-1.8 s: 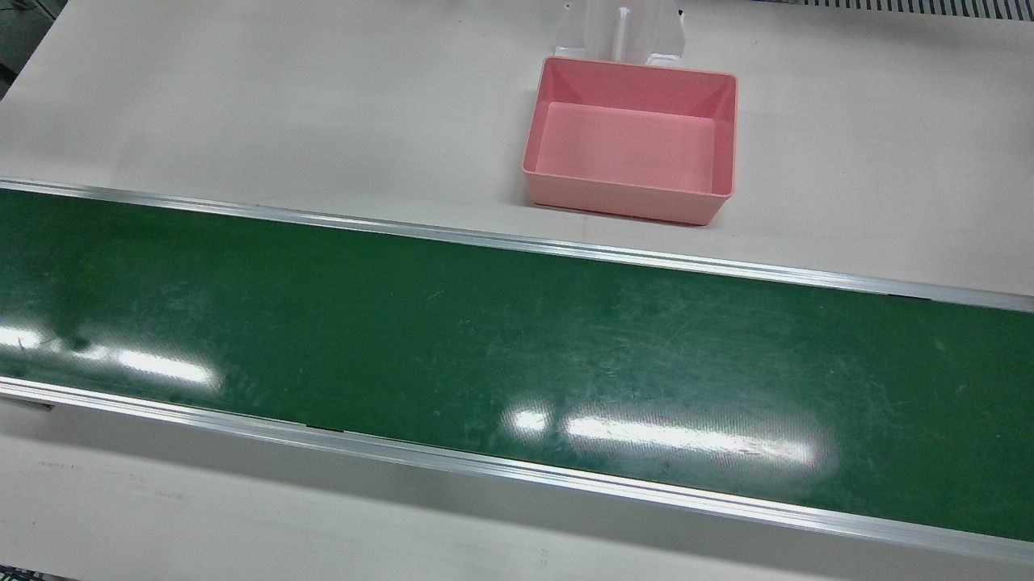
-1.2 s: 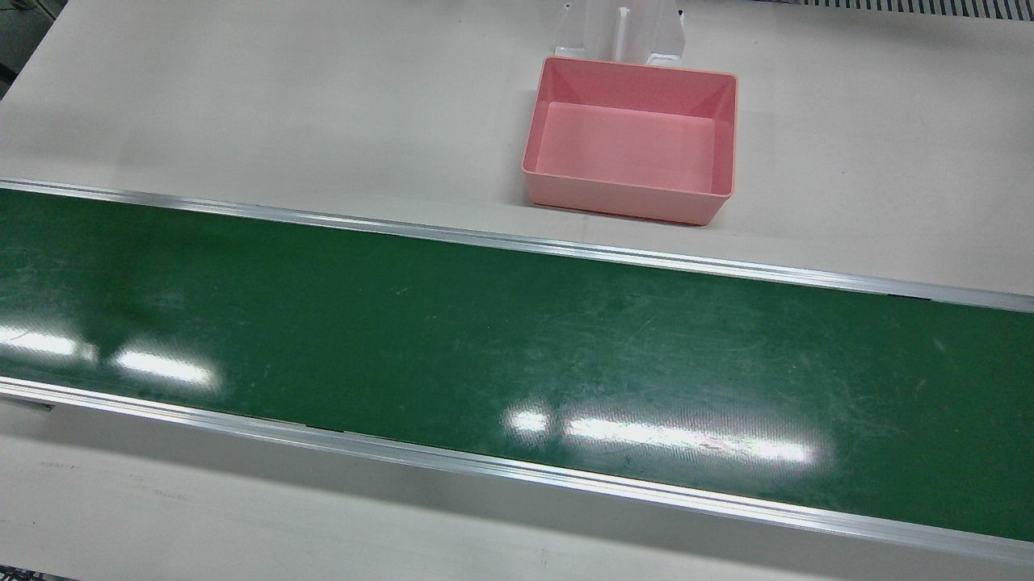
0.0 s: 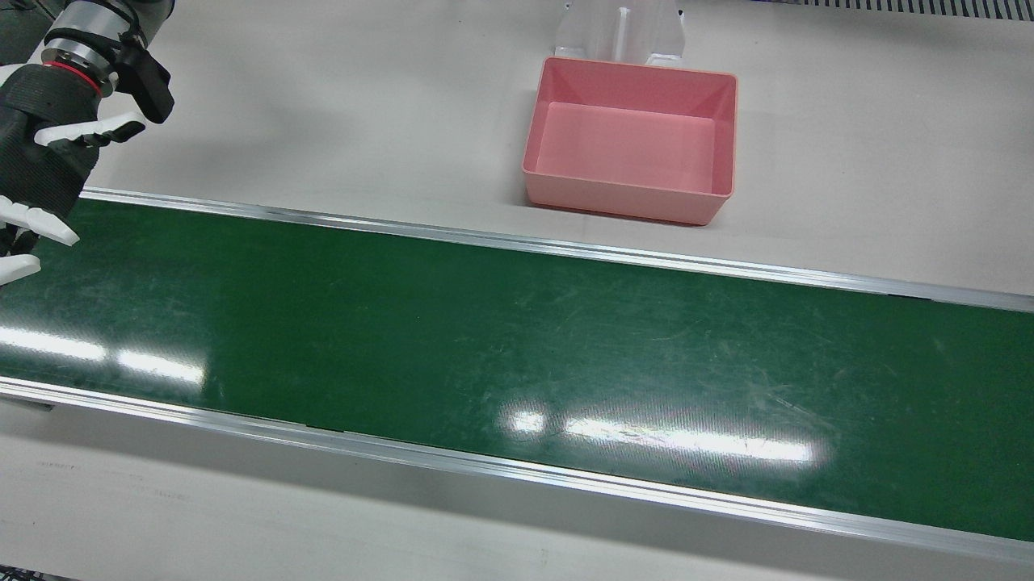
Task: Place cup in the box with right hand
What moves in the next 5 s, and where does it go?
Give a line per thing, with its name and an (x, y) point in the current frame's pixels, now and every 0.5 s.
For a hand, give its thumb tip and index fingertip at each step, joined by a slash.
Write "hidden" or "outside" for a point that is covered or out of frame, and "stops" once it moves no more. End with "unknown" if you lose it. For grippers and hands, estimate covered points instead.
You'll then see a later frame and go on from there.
blue plastic cup: hidden hidden hidden hidden hidden hidden hidden hidden (1032, 432) (1010, 423) (982, 415)
five-fingered robot hand: (142, 123)/(76, 240) (188, 202)/(129, 279) (176, 233)/(157, 276) (191, 238)/(174, 289) (223, 230)/(185, 313) (254, 221)/(197, 336) (257, 224)/(197, 345) (251, 233)/(195, 353) (244, 243)/(192, 361) (249, 255)/(167, 376) (250, 260)/(154, 382)

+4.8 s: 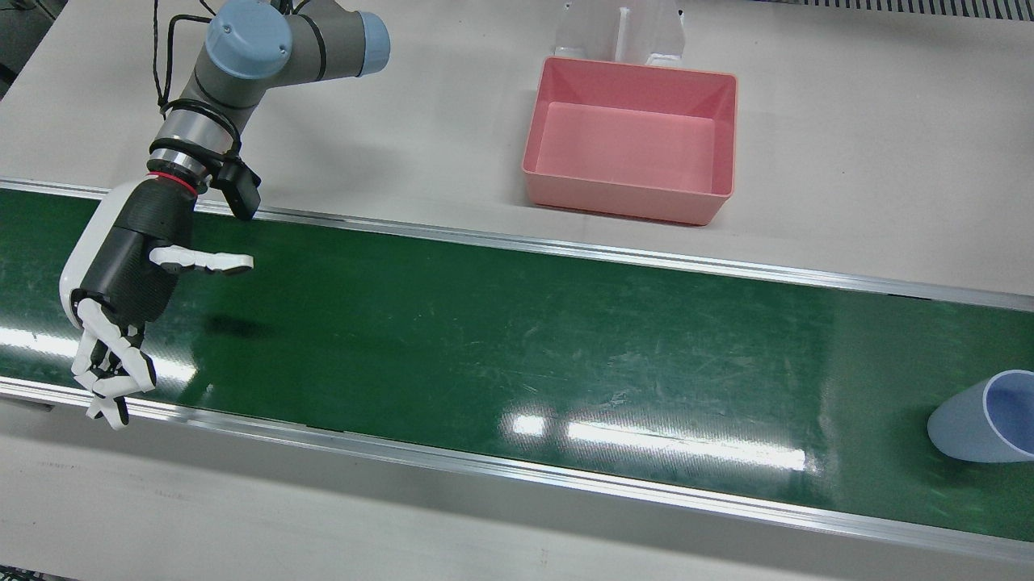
blue plastic cup: (994, 416) (959, 411) (925, 405) (889, 400) (851, 395) (814, 390) (778, 384) (740, 379) (701, 372) (663, 366) (626, 361)
five-fingered robot hand: (252, 263)/(150, 386) (245, 254)/(161, 375) (238, 244)/(172, 364) (235, 240)/(168, 365) (235, 239)/(155, 374) (229, 238)/(138, 380) (221, 238)/(120, 385) (241, 238)/(148, 386) (278, 238)/(204, 383) (315, 239)/(260, 381) (357, 250)/(306, 393)

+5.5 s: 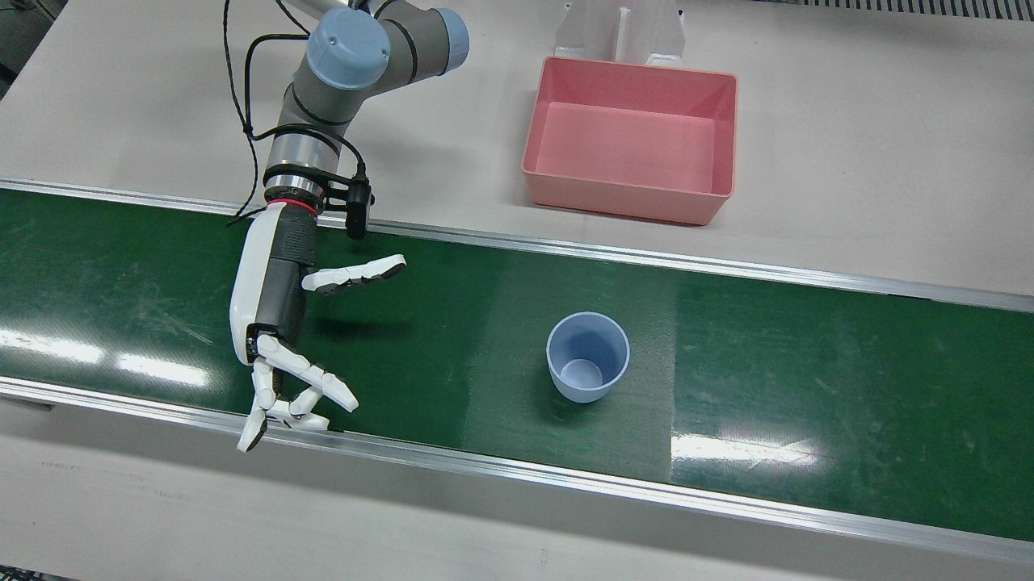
blue plastic cup: (586, 355) (550, 350) (514, 346) (479, 342) (446, 337) (413, 332) (382, 327) (367, 315) (354, 302) (368, 183) (427, 103)
five-fingered robot hand: (402, 261)/(355, 405) (417, 260)/(373, 399) (426, 260)/(383, 396) (429, 260)/(388, 395) (431, 260)/(393, 393) (432, 260)/(394, 392) (427, 261)/(387, 392) (402, 264)/(376, 377) (374, 268)/(365, 359) (409, 169)/(393, 235) (465, 95)/(458, 149)

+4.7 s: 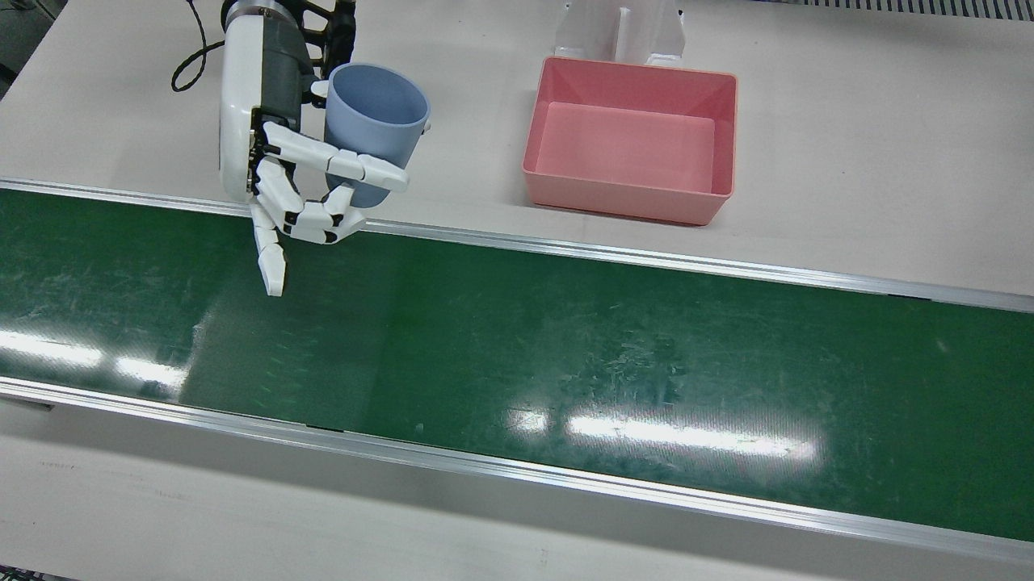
blue plastic cup: (375, 131) (467, 81) (558, 32) (590, 23) (588, 36) (588, 41) (590, 40) (596, 44) (624, 74) (652, 105) (677, 131)
five-fingered robot hand: (425, 124)/(406, 181) (495, 72)/(498, 125) (566, 19)/(590, 70) (590, 0)/(619, 65) (589, 0)/(611, 89) (587, 0)/(607, 99) (585, 0)/(605, 98) (576, 0)/(595, 96) (528, 0)/(540, 90) (480, 0)/(484, 84) (436, 0)/(433, 79)

